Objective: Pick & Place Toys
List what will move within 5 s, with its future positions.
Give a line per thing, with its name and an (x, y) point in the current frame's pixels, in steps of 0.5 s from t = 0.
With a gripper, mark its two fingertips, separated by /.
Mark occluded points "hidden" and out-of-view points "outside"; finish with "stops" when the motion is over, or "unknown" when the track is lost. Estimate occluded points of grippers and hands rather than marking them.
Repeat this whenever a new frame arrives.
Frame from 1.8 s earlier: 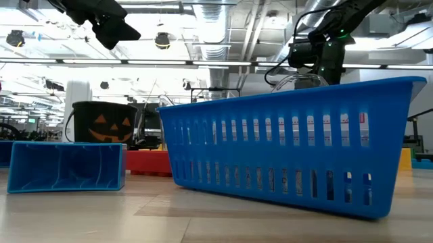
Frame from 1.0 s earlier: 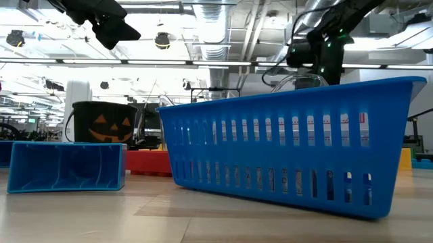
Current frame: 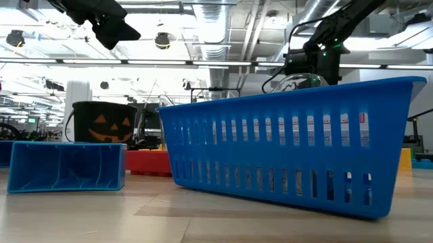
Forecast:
red die with black dots: hidden hidden hidden hidden (263, 89) (236, 95) hidden hidden hidden hidden hidden
robot's right gripper: (311, 134)/(330, 134) (310, 135)/(329, 135) (312, 133)/(326, 134) (299, 77)/(311, 87) (254, 74)/(265, 85) (227, 97)/(239, 103) (220, 111)/(231, 115) (219, 110)/(230, 115) (209, 106)/(222, 112) (216, 109)/(231, 115) (234, 110)/(249, 116)

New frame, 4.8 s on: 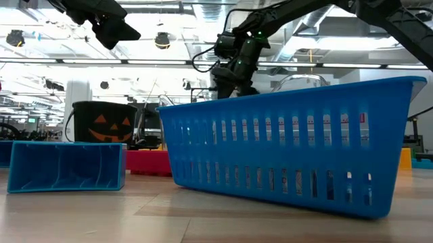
robot's left gripper: (140, 36)/(127, 16) (139, 37)/(127, 17) (138, 40)/(125, 19) (135, 48)/(124, 28) (138, 43)/(127, 21) (139, 41)/(128, 19) stops
robot's right gripper: (221, 109)/(237, 115) (251, 104)/(265, 110) (274, 84)/(281, 87) (282, 61)/(291, 63) (319, 81)/(322, 93) (331, 113)/(327, 116) (328, 142)/(318, 134) (330, 154)/(310, 143) (323, 158)/(296, 147) (324, 156)/(295, 151) (347, 157)/(317, 157)

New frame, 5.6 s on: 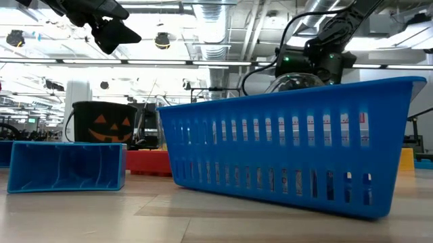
green toy block: hidden hidden hidden hidden hidden hidden (289, 69) (264, 82) (244, 92) hidden hidden
robot's right gripper: (321, 148)/(302, 154) (319, 152)/(301, 153) (319, 159)/(303, 157) (322, 160)/(315, 159) (334, 151)/(329, 151) (321, 100)/(321, 102) (296, 77)/(297, 83) (273, 75)/(275, 84) (253, 107)/(256, 112) (261, 117)/(265, 120) (260, 119)/(265, 122)

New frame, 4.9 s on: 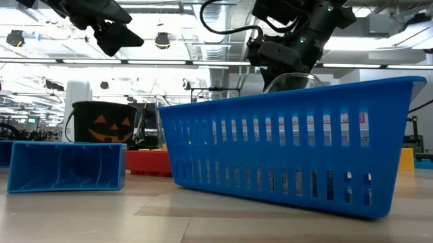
robot's right gripper: (260, 119)/(265, 122) (259, 101)/(263, 106) (327, 67)/(326, 75) (378, 90)/(386, 88) (389, 122)/(400, 112) (405, 154)/(413, 142) (413, 166)/(419, 154) (409, 166)/(414, 158) (406, 164)/(408, 160) (398, 158)/(400, 153) (387, 119)/(389, 114)

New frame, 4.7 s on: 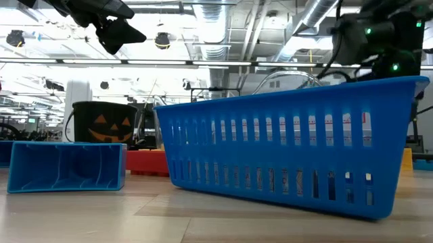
small green toy block: hidden hidden (315, 46) (281, 28) (255, 70) (241, 90) hidden hidden hidden hidden hidden
robot's right gripper: (392, 143)/(394, 138) (367, 103)/(371, 101) (305, 43)/(306, 50) (276, 27)/(275, 35) (246, 72)/(247, 79) (251, 108)/(251, 112) (268, 116)/(267, 120) (268, 129)/(267, 132) (262, 125)/(262, 129) (260, 113)/(259, 118) (280, 70)/(282, 71)

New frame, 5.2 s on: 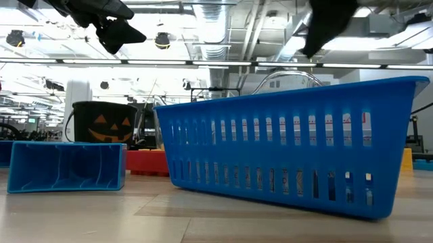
long blue toy block: (425, 164) (425, 164) (425, 164) (425, 164) (425, 164) (424, 164) (422, 164) (420, 163) hidden (323, 80) (284, 18)
robot's right gripper: (302, 56)/(306, 59) (360, 100)/(362, 101) (384, 125)/(385, 122) (409, 143)/(413, 138) outside outside outside (432, 169)/outside (398, 136)/(400, 132) (341, 91)/(342, 90) (303, 40)/(300, 43)

